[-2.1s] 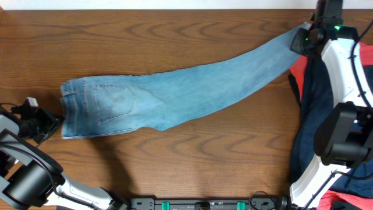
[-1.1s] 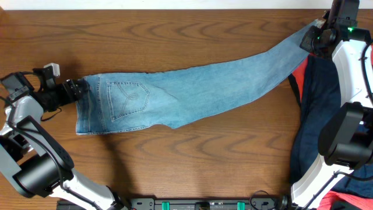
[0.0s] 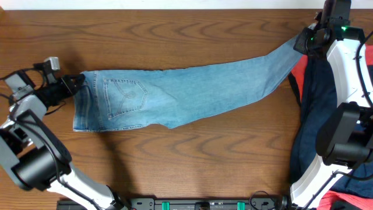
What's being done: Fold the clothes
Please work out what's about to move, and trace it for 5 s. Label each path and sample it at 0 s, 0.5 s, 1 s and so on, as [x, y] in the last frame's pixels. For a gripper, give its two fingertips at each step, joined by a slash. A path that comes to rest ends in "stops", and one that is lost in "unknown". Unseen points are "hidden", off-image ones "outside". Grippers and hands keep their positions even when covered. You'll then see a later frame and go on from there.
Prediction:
light blue jeans: [188, 93] [184, 93] [182, 96] [186, 98] [186, 98] [185, 99] [185, 100] [193, 93] [218, 92] [211, 97] [202, 99]
robot's left gripper: [82, 76]/[83, 76] [72, 82]/[73, 81] [63, 96]/[65, 95] [71, 107]/[78, 102] [63, 96]/[69, 92] [85, 105]/[86, 104] [68, 135]/[69, 134] [71, 132]/[76, 125] [55, 123]/[66, 111] [59, 121]/[70, 109] [60, 120]/[70, 109]
robot's right gripper: [302, 46]/[302, 46] [306, 48]/[306, 48] [307, 48]/[307, 48] [307, 48]/[307, 48] [307, 49]/[307, 49] [306, 52]/[306, 52] [304, 51]/[304, 51] [305, 29]/[305, 29] [342, 19]/[342, 19] [227, 35]/[227, 35] [168, 76]/[168, 76]

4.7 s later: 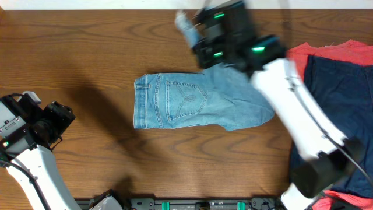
robot's left gripper: [59, 120]/[70, 109] [61, 119]/[72, 108] [63, 118]/[74, 107] [83, 101]/[95, 94] [141, 90]/[151, 92] [137, 103]/[147, 102] [144, 91]/[154, 91] [159, 120]/[168, 121] [153, 126]/[162, 127] [119, 93]/[146, 91] [125, 106]/[147, 101]
robot's right gripper: [194, 49]/[194, 49] [159, 83]/[160, 82] [147, 98]/[160, 91] [172, 82]/[184, 77] [236, 83]/[237, 84] [253, 114]/[253, 114] [254, 97]/[255, 98] [253, 75]/[253, 75] [256, 86]/[256, 86] [242, 95]/[244, 96] [223, 117]/[224, 117]

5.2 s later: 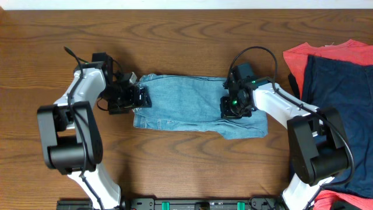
light blue jeans: [202, 105] [201, 105] [197, 111] [188, 112] [178, 111] [170, 111] [171, 113] [175, 114] [186, 116] [183, 117] [181, 117]
robot's left gripper: [128, 110]/[150, 106] [145, 104]/[157, 100] [149, 114]/[149, 114] [121, 99]/[123, 99] [133, 99]/[135, 99] [124, 95]/[125, 95] [116, 106]/[118, 106] [123, 112]/[124, 112] [132, 118]/[134, 117] [134, 119]/[136, 119] [132, 115]/[133, 115]
robot's right gripper: [222, 117]/[223, 117] [221, 116]/[222, 116] [222, 120]/[222, 120] [225, 112]/[225, 112] [225, 118]/[225, 118] [215, 110]/[215, 110] [213, 108]/[213, 108] [227, 118]/[227, 118] [214, 92]/[214, 92] [172, 118]/[172, 118] [170, 121]/[170, 121]

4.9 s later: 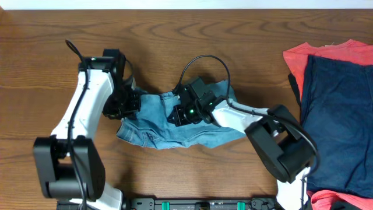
light blue jeans: [182, 117] [176, 114] [176, 113] [176, 112] [181, 111] [194, 111] [198, 111] [199, 111] [200, 111] [204, 111] [212, 114]
robot's left gripper: [132, 119]/[133, 119] [132, 109]/[134, 109] [137, 108]/[139, 108] [135, 101]/[136, 101] [145, 99]/[147, 99] [176, 93]/[178, 93] [198, 103]/[209, 104] [184, 95]/[203, 96] [177, 94]/[184, 95] [170, 110]/[175, 110] [170, 120]/[176, 121]
robot's right gripper: [167, 121]/[167, 121] [172, 127]/[172, 127] [174, 129]/[174, 129] [218, 110]/[218, 110] [226, 126]/[226, 126] [226, 126]/[226, 126] [225, 126]/[226, 126] [234, 128]/[236, 129] [238, 104]/[242, 104] [207, 106]/[219, 104] [223, 127]/[231, 127]

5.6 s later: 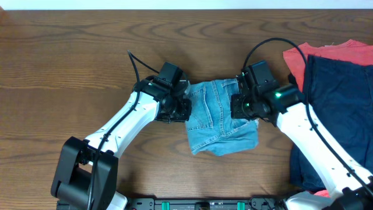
light blue jeans: [221, 117] [222, 119] [223, 121] [223, 121] [223, 121] [224, 121] [224, 122] [230, 123] [237, 125] [243, 132] [244, 136]
robot's left gripper: [187, 118]/[187, 118] [191, 118]/[197, 118] [206, 122]/[208, 122] [210, 135]/[211, 135] [207, 135]/[218, 137] [195, 120]/[208, 120] [191, 117]/[204, 117] stops
robot's right gripper: [235, 109]/[235, 109] [236, 125]/[247, 127] [235, 126]/[250, 128] [247, 114]/[247, 114] [242, 143]/[242, 143] [238, 138]/[245, 139] [242, 111]/[262, 114] [238, 122]/[240, 122] [253, 115]/[253, 115] [268, 148]/[275, 151] [270, 128]/[281, 133]

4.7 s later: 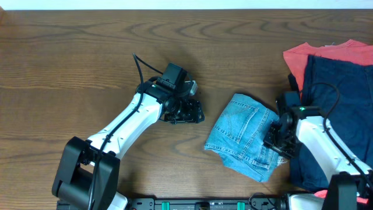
light blue jeans: [244, 136] [244, 136] [244, 136] [244, 136] [245, 136] [240, 135] [231, 134] [219, 132] [220, 132] [221, 133] [221, 135]
robot's left gripper: [190, 119]/[204, 119] [196, 119]/[203, 119] [207, 121]/[217, 123] [206, 121]/[224, 126] [219, 135]/[222, 136] [224, 139]/[225, 139] [206, 132]/[207, 132] [191, 120]/[196, 121] [195, 124]/[201, 125] [194, 159]/[196, 159] [181, 133]/[192, 133]
robot's right gripper: [268, 148]/[278, 154] [278, 117]/[279, 117] [270, 145]/[270, 145] [270, 144]/[270, 144] [265, 137]/[267, 138] [270, 114]/[273, 115] [268, 108]/[271, 110] [244, 124]/[244, 124] [243, 126]/[243, 126] [243, 127]/[243, 127] [246, 126]/[252, 126]

